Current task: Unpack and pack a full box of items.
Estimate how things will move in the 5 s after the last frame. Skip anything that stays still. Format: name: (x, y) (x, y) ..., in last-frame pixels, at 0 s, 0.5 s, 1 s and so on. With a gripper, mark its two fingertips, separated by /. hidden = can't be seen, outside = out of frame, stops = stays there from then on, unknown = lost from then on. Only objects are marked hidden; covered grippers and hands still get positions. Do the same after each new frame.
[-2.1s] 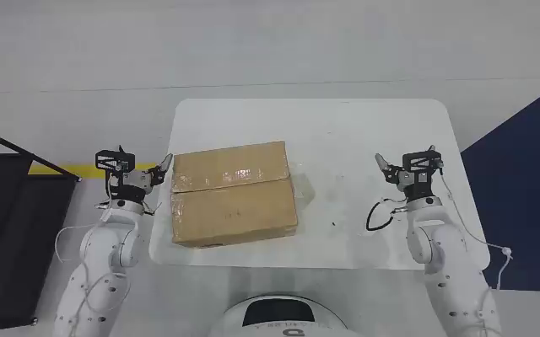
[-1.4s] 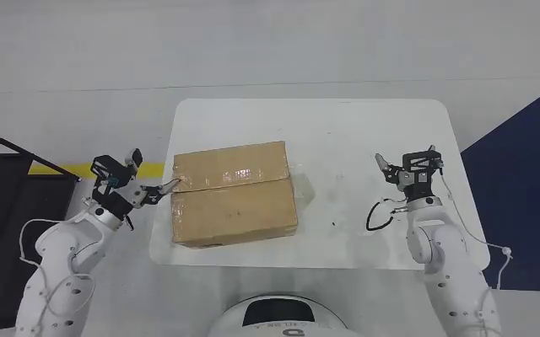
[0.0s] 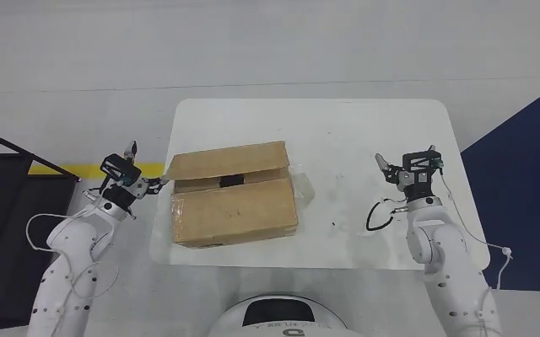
brown cardboard box: (235, 195) (235, 193) (235, 192) (236, 192) (243, 191) stops
robot's left gripper: (131, 141)/(178, 171) (145, 120)/(189, 147) (129, 120)/(175, 140) (138, 149)/(178, 171) (160, 132)/(202, 158) stops
robot's right gripper: (371, 155)/(426, 146) (371, 155)/(426, 146) (371, 155)/(426, 146) (371, 155)/(426, 146) (371, 155)/(426, 146) (346, 159)/(394, 140) (321, 177)/(365, 149) (305, 206)/(340, 165) (299, 205)/(334, 166) (297, 232)/(321, 180) (308, 211)/(340, 168)

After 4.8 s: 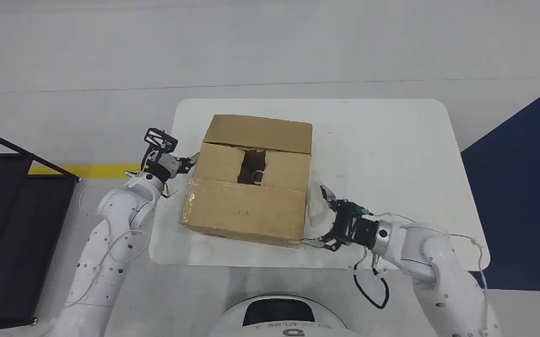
robot's left gripper: (160, 132)/(204, 155) (160, 132)/(204, 155) (160, 132)/(204, 155) (160, 132)/(204, 155) (160, 132)/(204, 155) (202, 134)/(237, 180) (236, 153)/(256, 201) (263, 137)/(291, 191) (300, 148)/(315, 201) (249, 112)/(286, 164) (136, 124)/(189, 155)
robot's right gripper: (299, 247)/(316, 190) (302, 196)/(336, 159) (289, 215)/(314, 168) (290, 265)/(298, 206) (298, 241)/(320, 183) (316, 210)/(348, 166) (323, 186)/(356, 155) (309, 208)/(331, 169) (402, 190)/(421, 165) (400, 189)/(424, 154) (337, 179)/(366, 133)

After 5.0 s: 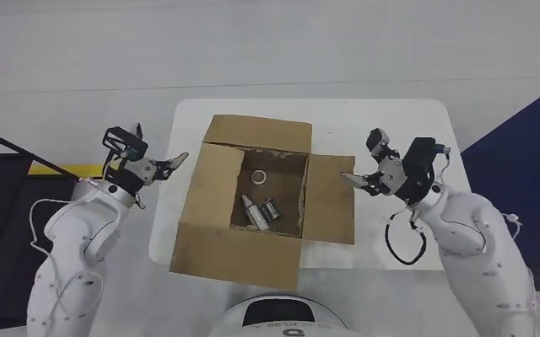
robot's left gripper: (136, 124)/(189, 155) (142, 138)/(188, 161) (145, 140)/(190, 161) (145, 140)/(190, 161) (145, 140)/(190, 161) (127, 134)/(176, 150) (82, 131)/(135, 137) (103, 133)/(153, 143) (109, 133)/(158, 145) stops
robot's right gripper: (337, 179)/(366, 133) (304, 191)/(332, 137) (271, 197)/(291, 142) (248, 213)/(252, 160) (231, 193)/(242, 143) (210, 172)/(235, 121) (185, 170)/(204, 120) (170, 178)/(187, 126) (242, 222)/(247, 161) (253, 225)/(256, 165) (243, 224)/(250, 169)

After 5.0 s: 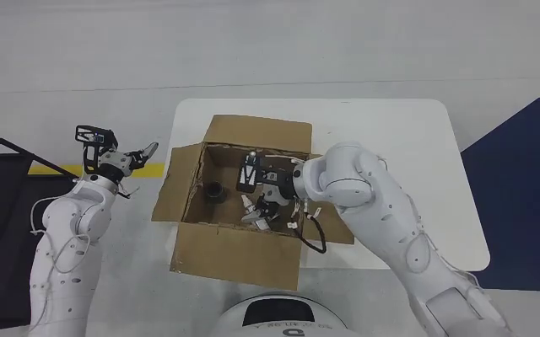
shiny metal cylinder: hidden hidden hidden (269, 210) (269, 210) (267, 206) (278, 168) (339, 164) (379, 165) (395, 165) (396, 168)
robot's right gripper: (243, 224)/(250, 169) (243, 224)/(251, 169) (244, 224)/(264, 178) (256, 215)/(284, 181) (258, 212)/(283, 186) (262, 204)/(270, 194) (259, 165)/(269, 152) (347, 159)/(363, 152) (374, 154)/(391, 150) (393, 159)/(409, 159) (395, 160)/(410, 161)

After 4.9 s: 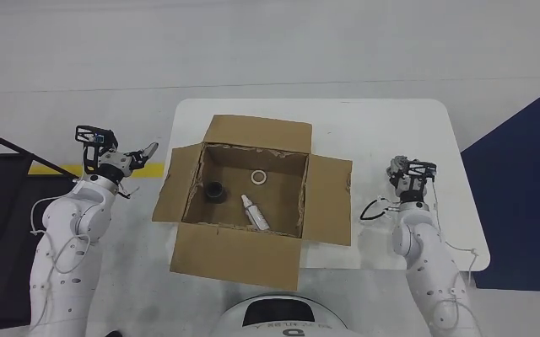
white spray bottle: (256, 214) (256, 214) (256, 214) (256, 214) (256, 214) (256, 214) (256, 214) (256, 214) (256, 214) (254, 208) (250, 192)
robot's right gripper: (396, 158)/(411, 159) (394, 163)/(410, 164) (375, 168)/(423, 170) (357, 158)/(406, 151) (350, 159)/(399, 151) (240, 186)/(282, 149) (221, 199)/(261, 160) (225, 214)/(263, 188) (241, 212)/(260, 200) (245, 215)/(262, 203) (251, 207)/(261, 201)

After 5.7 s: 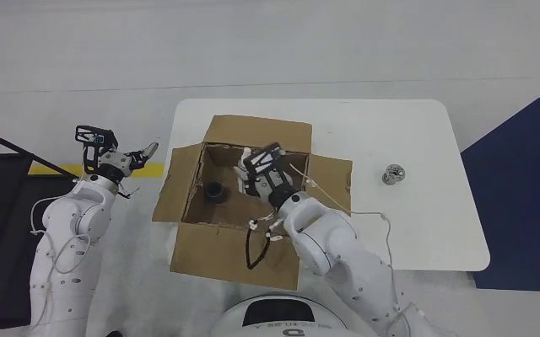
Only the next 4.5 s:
white spray bottle: (245, 169) (336, 163) (397, 172) (406, 172) (414, 175) (423, 178) (424, 179) (424, 179) (424, 179) hidden
robot's right gripper: (237, 165)/(250, 157) (351, 152)/(367, 149) (394, 162)/(410, 162) (429, 161)/(445, 165) (429, 165)/(444, 169) (423, 169)/(436, 173) (411, 167)/(454, 181) (408, 167)/(459, 184) (408, 167)/(459, 184) (369, 145)/(422, 151)

